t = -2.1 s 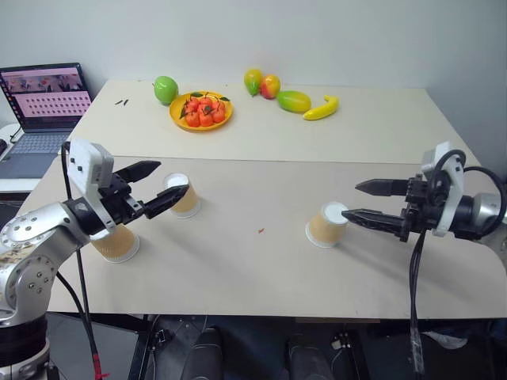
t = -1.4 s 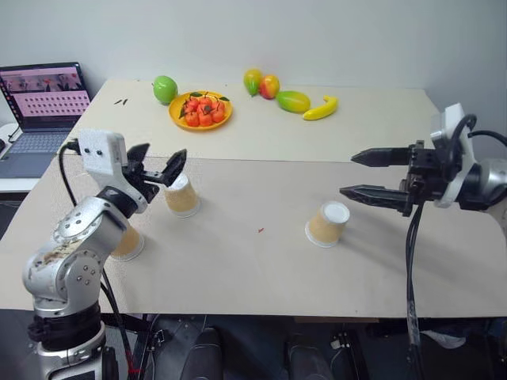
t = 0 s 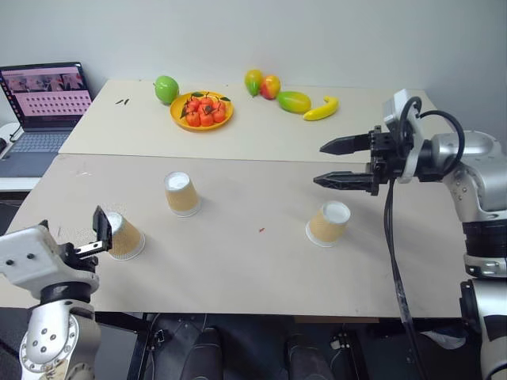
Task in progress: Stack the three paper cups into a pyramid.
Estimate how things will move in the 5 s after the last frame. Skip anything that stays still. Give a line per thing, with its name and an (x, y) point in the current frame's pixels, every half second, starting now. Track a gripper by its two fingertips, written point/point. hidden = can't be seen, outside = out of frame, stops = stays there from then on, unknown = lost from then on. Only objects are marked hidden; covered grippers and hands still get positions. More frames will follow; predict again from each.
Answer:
brown paper cup: (122, 236) (121, 235) (120, 235) (120, 234) (183, 217) (238, 211) (261, 208) (268, 214) (275, 221) (280, 226) (280, 226)
left gripper: (46, 220)/(99, 206) (63, 220)/(109, 209) (79, 217)/(118, 210) (95, 215)/(127, 211) (177, 188)/(204, 205) (248, 183)/(260, 208) (273, 182)/(280, 207) (285, 180)/(293, 208) (297, 177)/(305, 209) (314, 165)/(324, 203) (239, 173)/(261, 199)
right gripper: (319, 150)/(313, 180) (322, 151)/(315, 181) (327, 151)/(319, 182) (331, 151)/(323, 183) (331, 157)/(321, 188) (339, 160)/(323, 191) (350, 161)/(330, 192) (353, 159)/(332, 190) (354, 158)/(333, 189) (356, 158)/(334, 188) (354, 164)/(343, 197)

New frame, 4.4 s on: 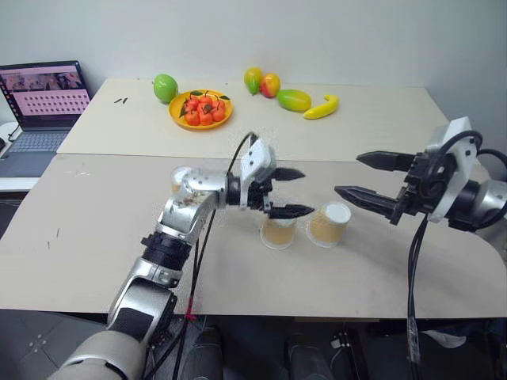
brown paper cup: (189, 188) (189, 188) (189, 188) (189, 188) (188, 188) (190, 191) (206, 203) (222, 216) (238, 223) (246, 228) (247, 228)
left gripper: (306, 175)/(315, 209) (254, 172)/(274, 200) (178, 180)/(211, 196) (144, 182)/(181, 191) (160, 176)/(194, 186) (176, 171)/(207, 181) (195, 180)/(221, 196) (215, 190)/(235, 211) (235, 198)/(250, 221) (246, 203)/(258, 228) (244, 190)/(257, 215)
right gripper: (356, 158)/(334, 188) (354, 162)/(341, 195) (352, 169)/(350, 205) (355, 160)/(356, 197) (362, 149)/(359, 185) (367, 150)/(362, 186) (366, 152)/(360, 187) (364, 154)/(357, 187) (370, 153)/(360, 187) (384, 151)/(372, 186) (384, 163)/(372, 198)

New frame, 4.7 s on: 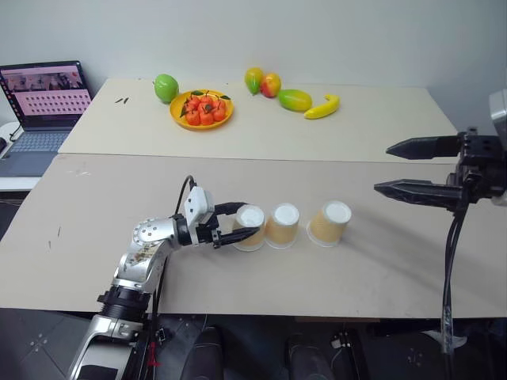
brown paper cup: (328, 224) (327, 223) (325, 223) (324, 222) (323, 221) (321, 219) (320, 191) (310, 154) (275, 168) (266, 193) (267, 199)
left gripper: (249, 203)/(260, 228) (241, 180)/(255, 207) (233, 157)/(250, 186) (222, 155)/(238, 188) (213, 167)/(229, 201) (206, 177)/(223, 211) (205, 181)/(223, 215) (204, 190)/(221, 224) (204, 193)/(221, 228) (207, 190)/(225, 224) (208, 187)/(226, 221)
right gripper: (385, 151)/(373, 187) (384, 172)/(372, 205) (382, 192)/(370, 223) (377, 208)/(364, 237) (352, 200)/(341, 227) (332, 194)/(322, 220) (333, 165)/(322, 191) (325, 124)/(313, 151) (287, 135)/(278, 163) (273, 162)/(266, 190) (269, 167)/(264, 197)

